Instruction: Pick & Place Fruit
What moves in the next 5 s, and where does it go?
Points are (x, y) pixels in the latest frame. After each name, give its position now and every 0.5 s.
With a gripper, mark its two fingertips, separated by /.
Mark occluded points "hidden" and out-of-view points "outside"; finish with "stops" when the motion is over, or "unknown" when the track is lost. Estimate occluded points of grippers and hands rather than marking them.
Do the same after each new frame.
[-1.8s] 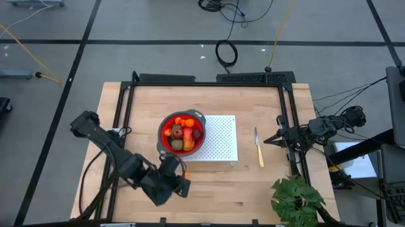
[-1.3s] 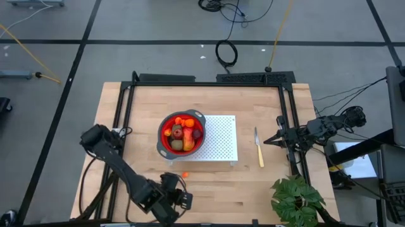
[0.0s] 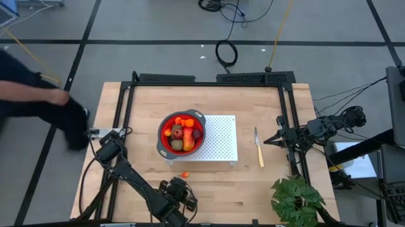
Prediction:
robot's left gripper: (186, 187)/(186, 187) (188, 191)/(189, 192) (188, 182)/(192, 187) (190, 178)/(193, 183) (190, 180)/(191, 184) (199, 177)/(201, 181) (199, 171)/(204, 180) (198, 172)/(201, 184) (192, 176)/(195, 186) (195, 177)/(198, 187) (199, 175)/(203, 185)

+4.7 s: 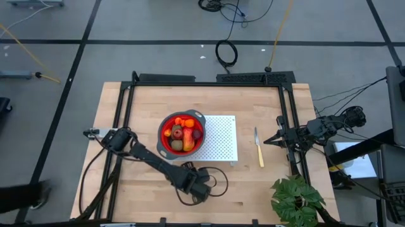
robot's left gripper: (196, 176)/(200, 186) (200, 171)/(205, 181) (198, 172)/(202, 182) (193, 171)/(196, 181) (188, 170)/(192, 180) (185, 169)/(189, 179) (183, 169)/(188, 179) (183, 170)/(187, 179) (183, 173)/(187, 181) (186, 178)/(188, 181) (194, 188)/(195, 191)

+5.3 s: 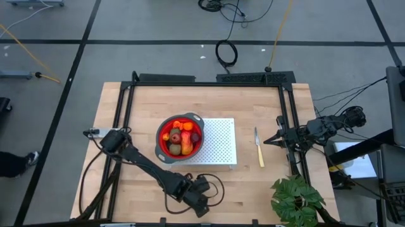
orange carrot piece: hidden (215, 200) (231, 197) (216, 212) (218, 185) (207, 147) hidden hidden hidden hidden hidden
robot's left gripper: (202, 195)/(204, 198) (216, 200)/(218, 205) (235, 197)/(234, 203) (220, 211)/(218, 219) (222, 200)/(220, 207) (211, 143)/(214, 145) (202, 123)/(205, 126) (196, 119)/(200, 121) (182, 127)/(186, 128) (179, 125)/(182, 127) (179, 125)/(182, 127)

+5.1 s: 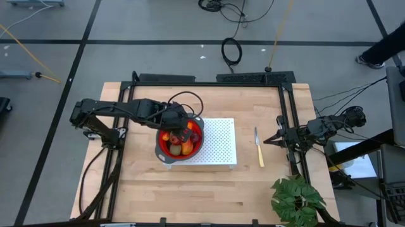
robot's left gripper: (179, 125)/(182, 127) (179, 125)/(182, 127) (177, 123)/(184, 128) (176, 115)/(181, 119) (187, 123)/(187, 123) (188, 121)/(188, 122) (192, 131)/(192, 131) (174, 127)/(174, 128) (161, 128)/(161, 128) (153, 128)/(153, 128) (152, 128)/(152, 129)

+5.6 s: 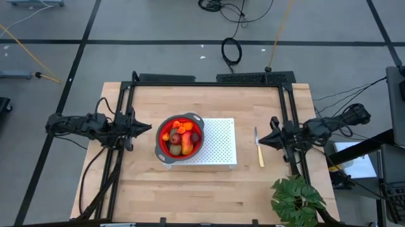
robot's left gripper: (152, 127)/(152, 127) (147, 127)/(147, 128) (154, 134)/(154, 135) (156, 137)/(156, 137) stops
robot's right gripper: (260, 141)/(260, 141) (254, 137)/(254, 137) (251, 134)/(251, 134) (256, 139)/(256, 139) (261, 146)/(261, 146) (261, 147)/(264, 145) (260, 150)/(268, 146) (258, 153)/(266, 151) (257, 155)/(264, 154) (259, 156)/(265, 155) (261, 154)/(263, 154)

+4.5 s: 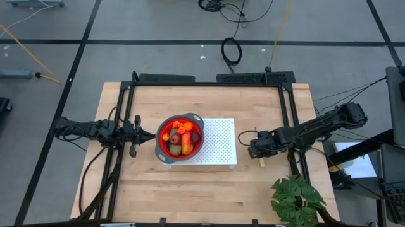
knife with cream handle: (259, 148) (261, 146) (258, 137) (254, 127) (250, 120) (250, 118) (253, 122) (240, 122) (228, 121) (221, 127) (220, 137)
robot's right gripper: (259, 156)/(265, 155) (261, 154)/(263, 154) (259, 151)/(260, 151) (256, 139)/(257, 139) (248, 126)/(248, 125) (247, 129)/(247, 128) (251, 136)/(249, 134) (236, 131)/(235, 130) (227, 131)/(228, 131) (221, 136)/(222, 137) (219, 144)/(221, 145)

